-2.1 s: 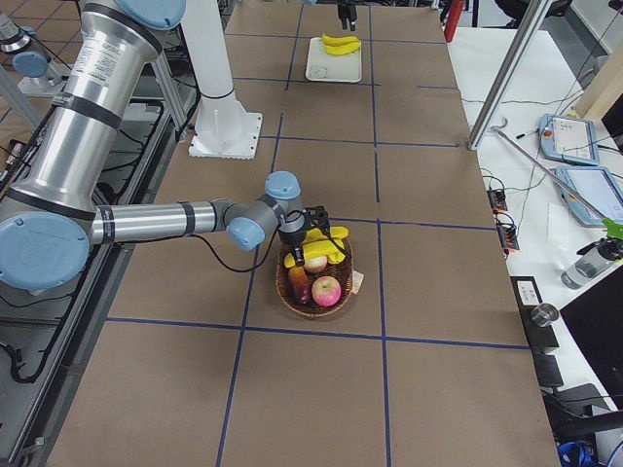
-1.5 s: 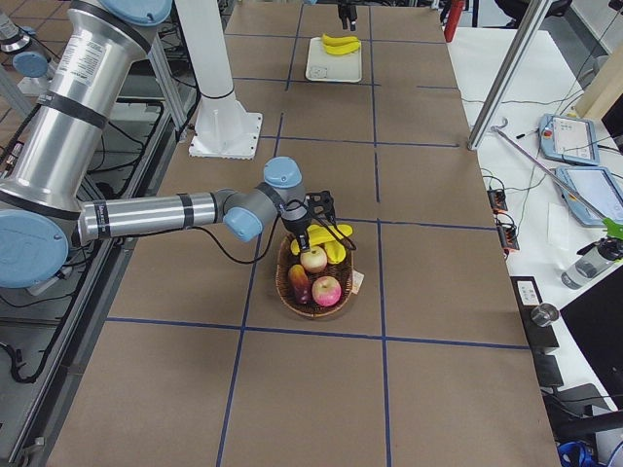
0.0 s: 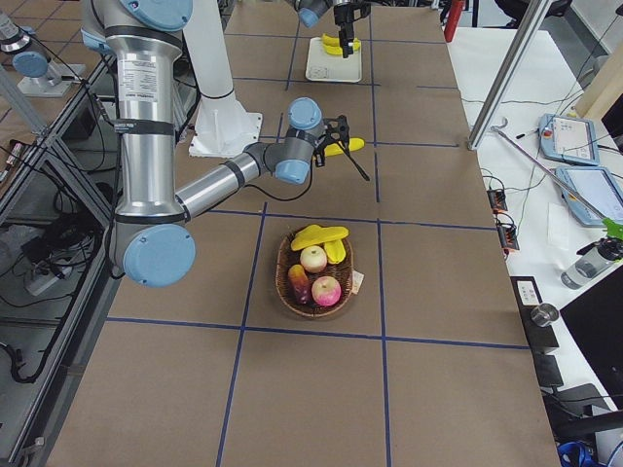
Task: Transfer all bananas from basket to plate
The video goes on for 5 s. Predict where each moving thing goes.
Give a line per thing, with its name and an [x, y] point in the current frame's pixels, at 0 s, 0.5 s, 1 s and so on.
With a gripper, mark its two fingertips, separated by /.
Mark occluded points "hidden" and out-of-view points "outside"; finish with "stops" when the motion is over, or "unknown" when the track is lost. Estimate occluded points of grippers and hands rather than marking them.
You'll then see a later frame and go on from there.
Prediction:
yellow banana: [340, 147] [331, 118] [327, 101] [327, 92] [327, 84] [328, 84] [328, 84] [330, 80] [329, 68] [325, 49] [329, 47]
robot's left gripper: [346, 61]/[351, 58] [341, 74]/[347, 70] [340, 80]/[346, 75] [334, 88]/[341, 84] [332, 93]/[338, 90] [333, 93]/[336, 91] [333, 93]/[336, 92] [335, 93]/[337, 91] [336, 79]/[340, 81] [336, 52]/[341, 56] [336, 34]/[341, 39]
robot's right gripper: [321, 148]/[323, 158] [313, 115]/[314, 125] [309, 96]/[310, 106] [309, 87]/[309, 96] [309, 84]/[309, 94] [309, 84]/[310, 94] [309, 84]/[310, 93] [312, 75]/[313, 98] [321, 86]/[322, 111] [333, 119]/[333, 144] [339, 151]/[341, 175]

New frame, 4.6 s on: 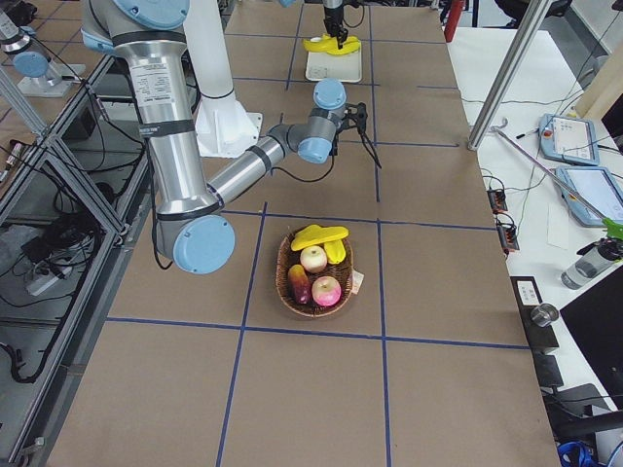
yellow banana: [324, 46] [330, 47] [335, 48] [340, 49] stops
robot's left gripper: [336, 47]/[340, 51] [338, 33]/[342, 38] [345, 38]/[350, 42] [349, 46]/[354, 48] [348, 46]/[355, 50] [348, 36]/[360, 39] [348, 32]/[358, 35] [347, 34]/[357, 37] stops
robot's right gripper: [334, 126]/[334, 151] [340, 156]/[343, 180] [337, 175]/[344, 199] [332, 175]/[340, 198] [332, 175]/[339, 198] [328, 183]/[337, 207] [310, 209]/[319, 234] [307, 217]/[314, 240] [303, 230]/[309, 251] [299, 234]/[304, 253] [299, 239]/[303, 254]

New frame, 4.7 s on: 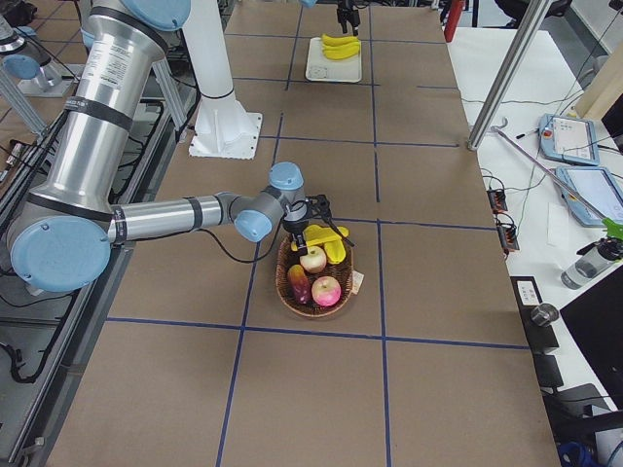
yellow banana: [320, 237] [320, 235] [325, 220] [335, 195] [341, 165] [343, 136] [337, 115] [332, 94] [329, 81] stops
robot's left gripper: [346, 36]/[355, 38] [346, 36]/[355, 39] [346, 37]/[355, 40] [347, 42]/[356, 44] [351, 46]/[357, 46] [347, 56]/[353, 54] [345, 65]/[350, 61] [337, 77]/[340, 73] [333, 86]/[337, 83] stops
robot's right gripper: [299, 237]/[304, 254] [300, 240]/[303, 252] [306, 225]/[308, 234] [316, 198]/[319, 208] [324, 167]/[326, 177] [324, 134]/[326, 144] [316, 102]/[317, 112] [310, 87]/[311, 97] [311, 80]/[312, 90] [311, 79]/[312, 88] [310, 73]/[312, 93]

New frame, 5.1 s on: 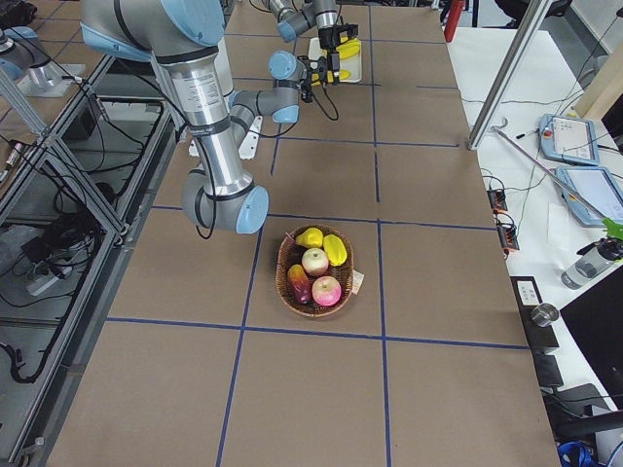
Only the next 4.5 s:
yellow banana: [330, 76] [332, 66] [334, 56] [337, 52] [340, 54] [341, 57] stops
robot's left gripper: [335, 88]/[337, 87] [338, 83]/[341, 84] [342, 63]/[345, 65] [349, 48]/[354, 50] [351, 51]/[355, 53] [349, 46]/[357, 50] [346, 19]/[352, 27] outside/[338, 8] outside outside
robot's right gripper: [311, 72]/[314, 95] [329, 89]/[329, 114] [342, 133]/[344, 157] [341, 182]/[348, 207] [332, 216]/[344, 241] [328, 225]/[341, 250] [322, 244]/[336, 269] [312, 276]/[328, 304] [304, 286]/[316, 317] [302, 289]/[309, 323]

